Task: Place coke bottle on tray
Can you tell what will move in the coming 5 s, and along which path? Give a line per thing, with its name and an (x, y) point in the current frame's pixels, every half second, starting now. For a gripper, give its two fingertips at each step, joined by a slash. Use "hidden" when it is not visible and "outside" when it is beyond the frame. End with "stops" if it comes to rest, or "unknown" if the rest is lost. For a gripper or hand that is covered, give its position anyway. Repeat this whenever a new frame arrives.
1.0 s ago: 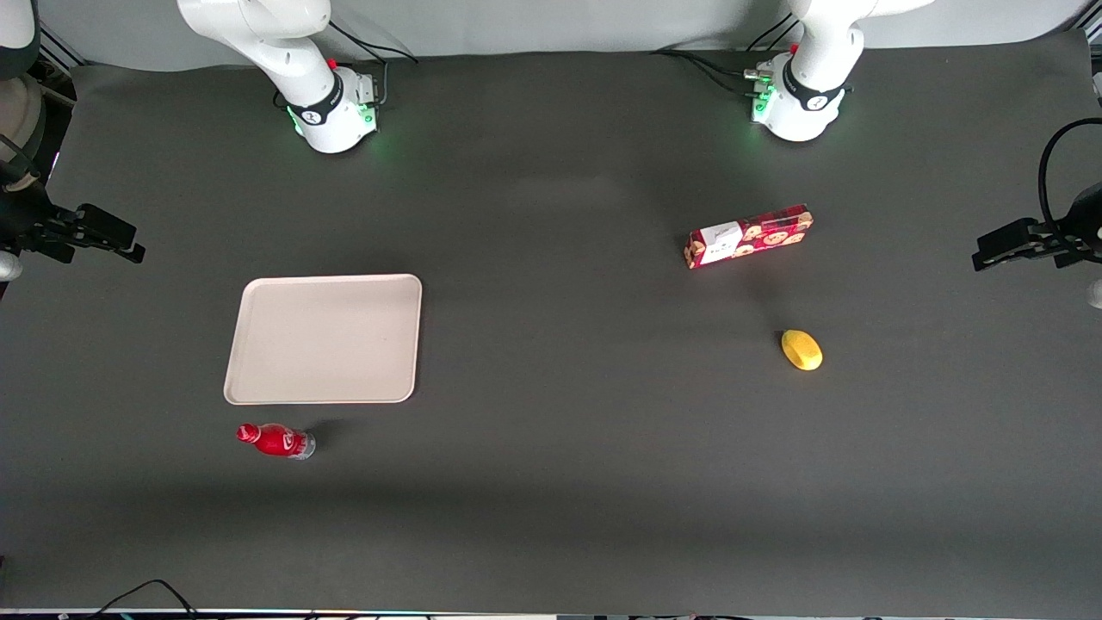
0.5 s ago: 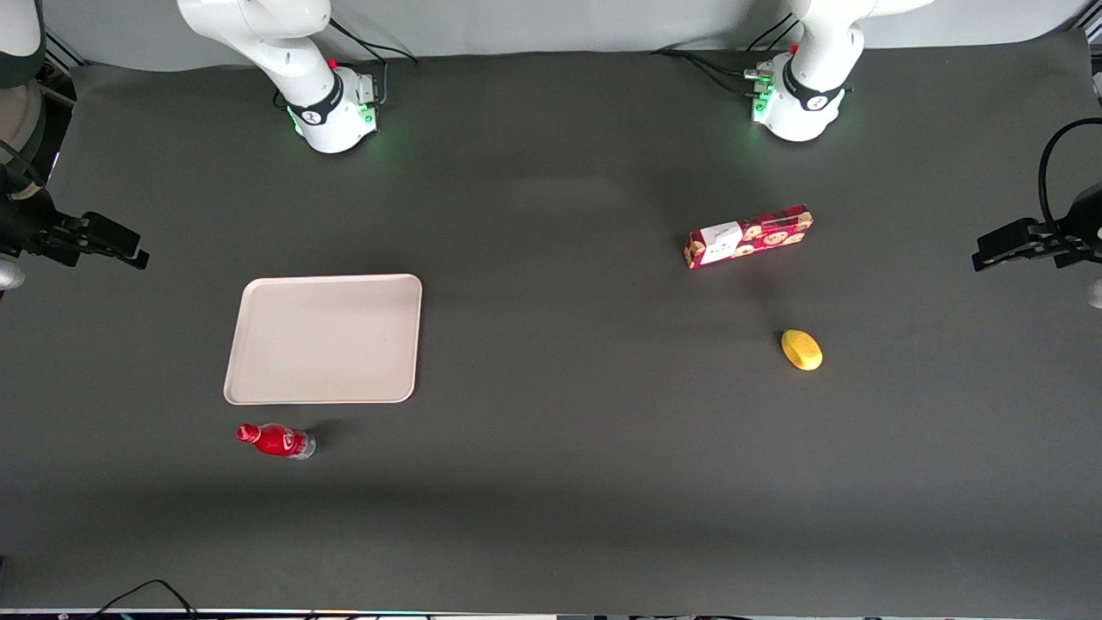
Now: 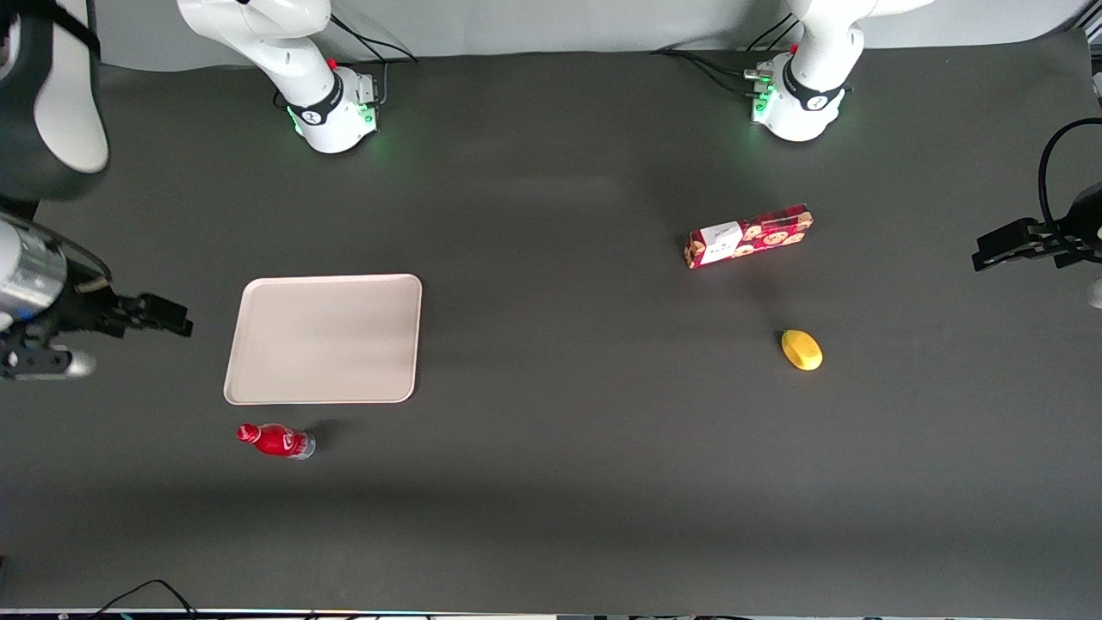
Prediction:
red coke bottle: (279, 441) (279, 441) (279, 441) (279, 441) (279, 441) (279, 441) (280, 441) (272, 418) (258, 384) (245, 349) (247, 340)
gripper: (128, 331)/(188, 330) (170, 415)/(226, 413) (203, 447)/(257, 443) (218, 450)/(270, 446) (229, 447)/(280, 443) (236, 442)/(281, 438) (251, 441)/(270, 440) (233, 429)/(253, 428) (216, 370)/(236, 368) (208, 338)/(226, 336) (213, 332)/(231, 330)

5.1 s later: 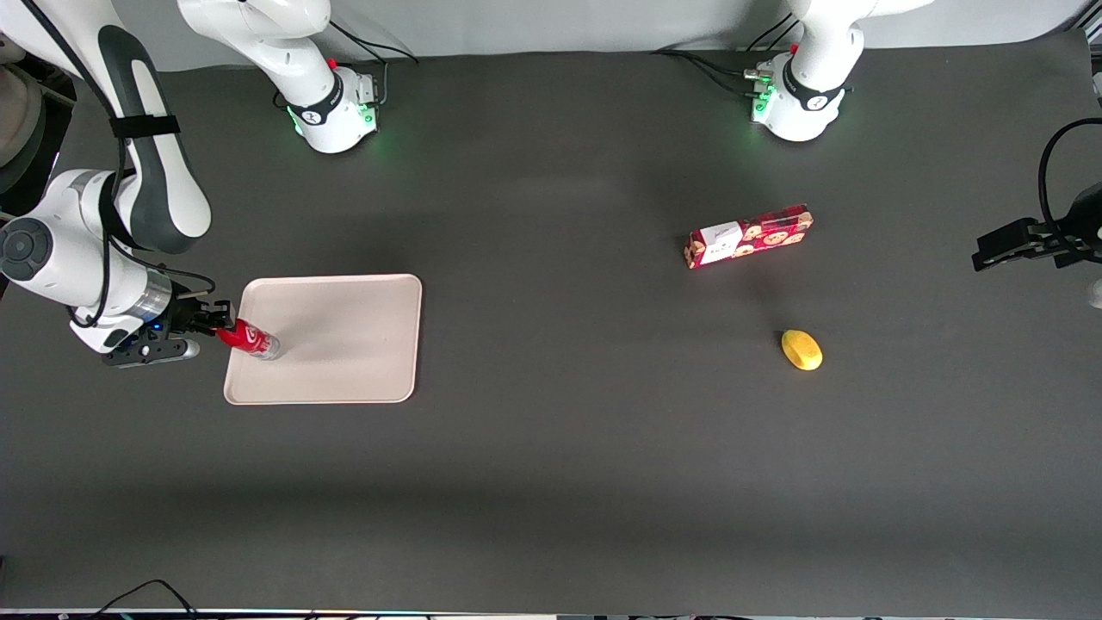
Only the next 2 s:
gripper: (215, 332)/(233, 329) (212, 332)/(233, 329) (158, 341)/(210, 335) (90, 341)/(153, 335) (45, 292)/(113, 289)

